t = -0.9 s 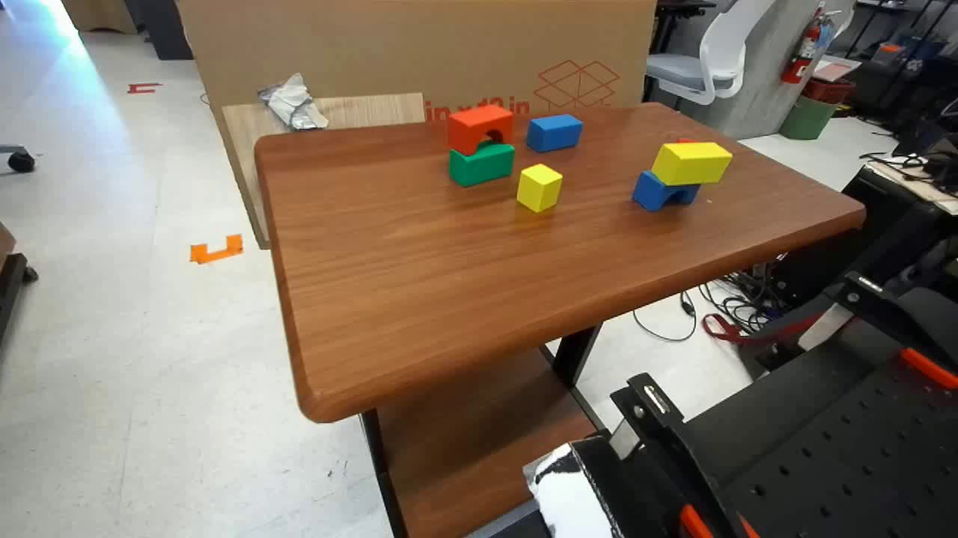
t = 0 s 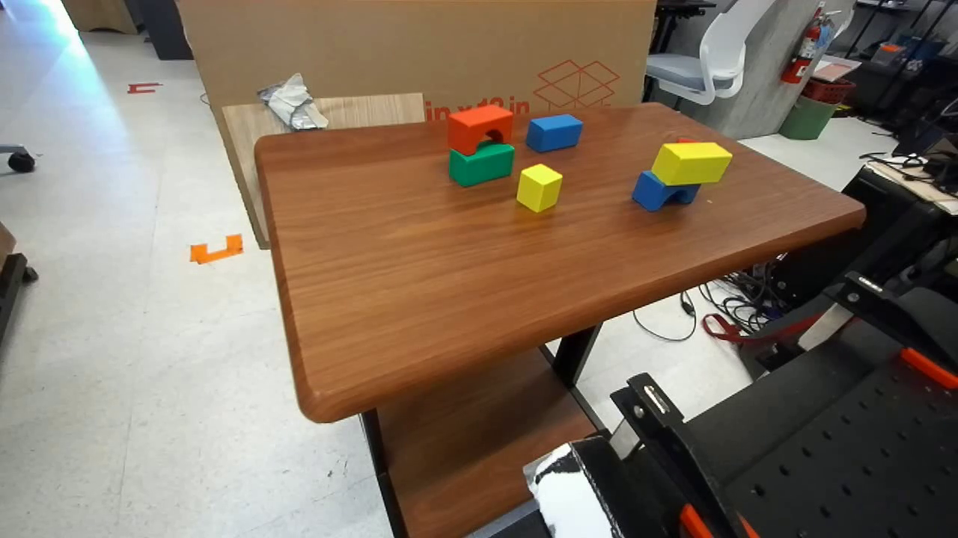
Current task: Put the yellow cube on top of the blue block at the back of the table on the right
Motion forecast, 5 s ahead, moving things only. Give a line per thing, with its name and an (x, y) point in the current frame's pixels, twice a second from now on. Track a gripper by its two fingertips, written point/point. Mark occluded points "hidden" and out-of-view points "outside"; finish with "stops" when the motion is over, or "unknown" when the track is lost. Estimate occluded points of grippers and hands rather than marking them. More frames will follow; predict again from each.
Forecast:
small yellow cube: (539, 187) (539, 187) (539, 187) (539, 187) (539, 187) (539, 187) (539, 187) (540, 188) (540, 188) (543, 185) (580, 140)
black two-finger gripper: outside outside outside outside outside (566, 161)/(627, 117) (546, 185)/(610, 149) (534, 193)/(595, 163) (521, 201)/(579, 176) (522, 200)/(564, 182) (563, 152)/(592, 140)

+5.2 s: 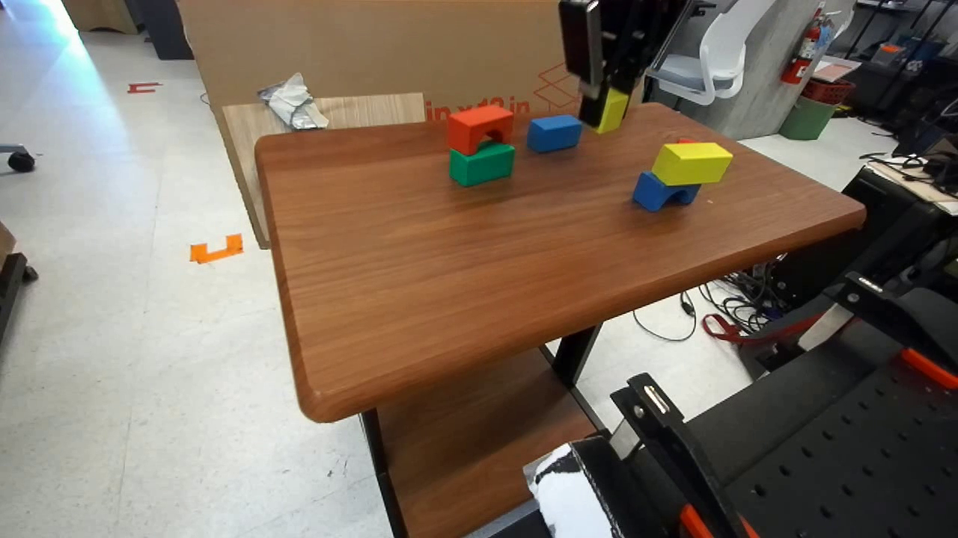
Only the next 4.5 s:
small yellow cube: (606, 109) (650, 35) (625, 47) (594, 66) (564, 85) (561, 102) stops
black two-finger gripper: (590, 121)/(618, 109) (632, 47)/(660, 36) (608, 58)/(635, 49) (579, 76)/(605, 68) (551, 94)/(575, 87) (548, 112)/(573, 104) (549, 118)/(575, 109) (547, 113)/(579, 104) (548, 98)/(599, 90) (555, 66)/(618, 57)

